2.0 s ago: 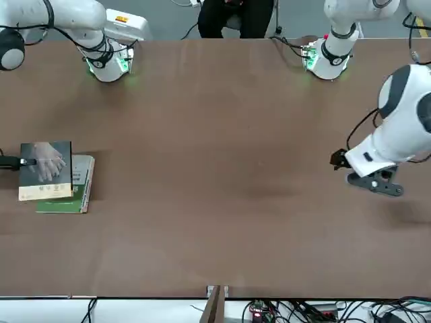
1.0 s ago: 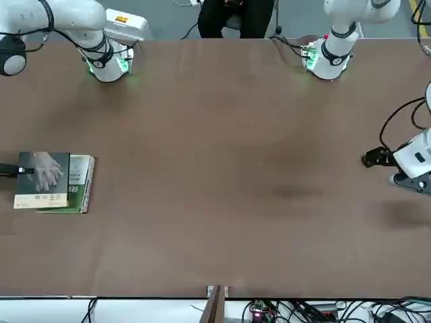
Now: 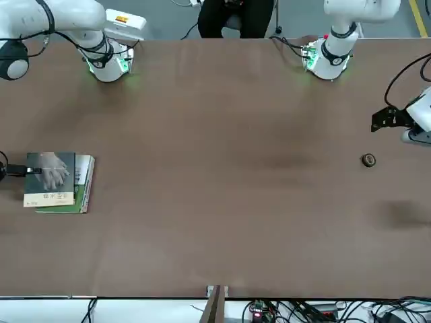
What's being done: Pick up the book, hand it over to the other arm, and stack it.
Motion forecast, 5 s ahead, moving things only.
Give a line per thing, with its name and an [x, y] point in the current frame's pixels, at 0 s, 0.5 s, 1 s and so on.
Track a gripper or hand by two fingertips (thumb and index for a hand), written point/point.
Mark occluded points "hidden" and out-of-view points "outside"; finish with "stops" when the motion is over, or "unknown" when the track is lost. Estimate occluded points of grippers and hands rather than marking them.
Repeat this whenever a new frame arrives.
left gripper: [41, 170]/[41, 173] [42, 171]/[42, 173] [43, 172]/[43, 174] [44, 173]/[44, 176] [45, 174]/[45, 176] [46, 175]/[45, 177] [47, 177]/[47, 179] [49, 177]/[48, 179] [50, 175]/[49, 178] [49, 173]/[48, 177] [45, 172]/[45, 176]

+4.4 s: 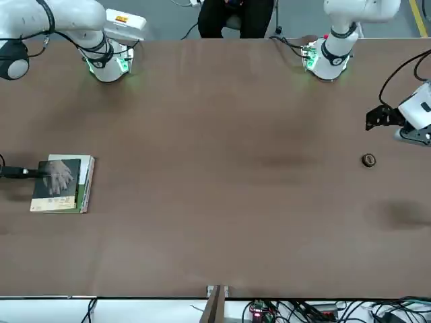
left gripper: [49, 174]/[48, 178] [46, 173]/[45, 177] [42, 172]/[42, 176] [37, 172]/[37, 176] [28, 173]/[28, 177] [19, 175]/[19, 178] [18, 181]/[18, 185] [21, 190]/[21, 193] [22, 193]/[21, 196] stops

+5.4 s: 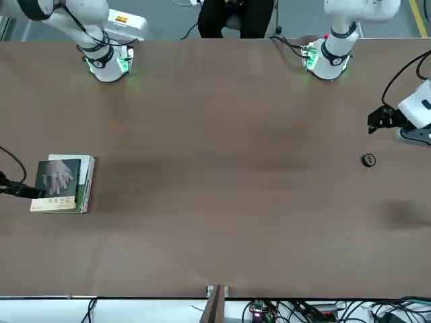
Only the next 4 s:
human hand on the left: outside outside outside [232, 1]/[229, 5] [229, 3]/[224, 6] [221, 9]/[212, 15] [221, 11]/[211, 21] [219, 15]/[211, 25] [218, 15]/[211, 24]
human hand on the right: outside outside [238, 3]/[232, 9] [242, 2]/[241, 6] [245, 2]/[248, 7] [244, 4]/[247, 9] [238, 6]/[242, 13] [234, 15]/[239, 20] [234, 20]/[238, 24]

